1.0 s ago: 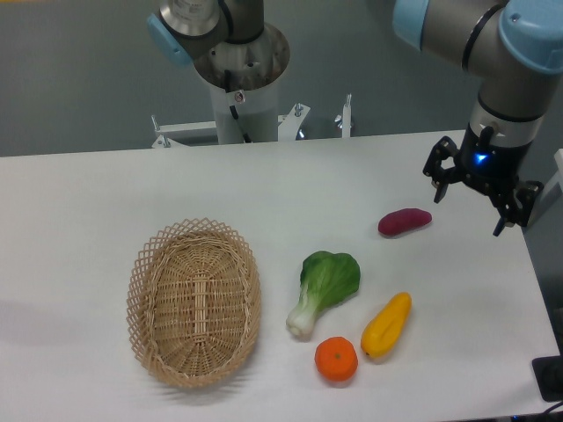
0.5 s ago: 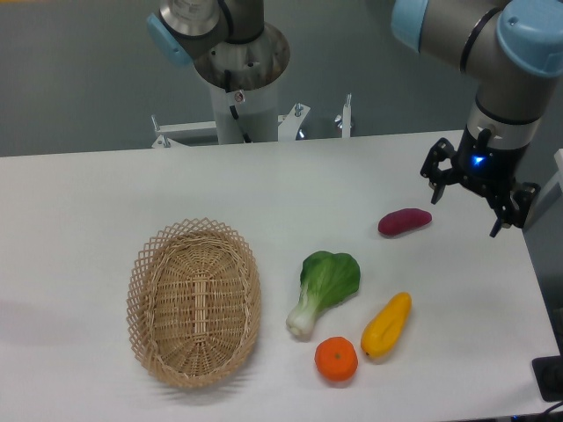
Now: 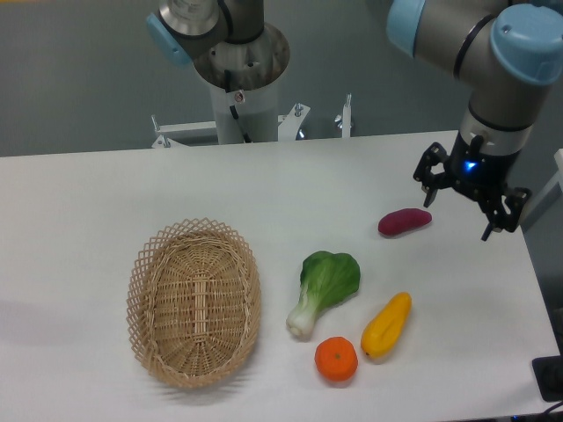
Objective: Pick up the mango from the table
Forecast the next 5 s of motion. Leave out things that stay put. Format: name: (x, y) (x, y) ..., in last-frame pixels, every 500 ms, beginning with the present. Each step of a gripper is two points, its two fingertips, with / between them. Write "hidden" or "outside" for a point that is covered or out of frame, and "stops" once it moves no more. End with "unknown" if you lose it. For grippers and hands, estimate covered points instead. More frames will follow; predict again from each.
yellow mango: (386, 326) (386, 326) (386, 326) (386, 326) (386, 326) (386, 326) (382, 327) (393, 327) (397, 318) (406, 297) (443, 255)
gripper: (485, 235)/(431, 205) (462, 266)/(409, 238) (442, 303)/(393, 276) (438, 334)/(391, 307) (406, 336)/(363, 310) (401, 344)/(360, 317) (389, 338)/(371, 326) (398, 339)/(382, 330) (413, 330)/(393, 321) (412, 311)/(389, 304) (455, 266)/(430, 260)

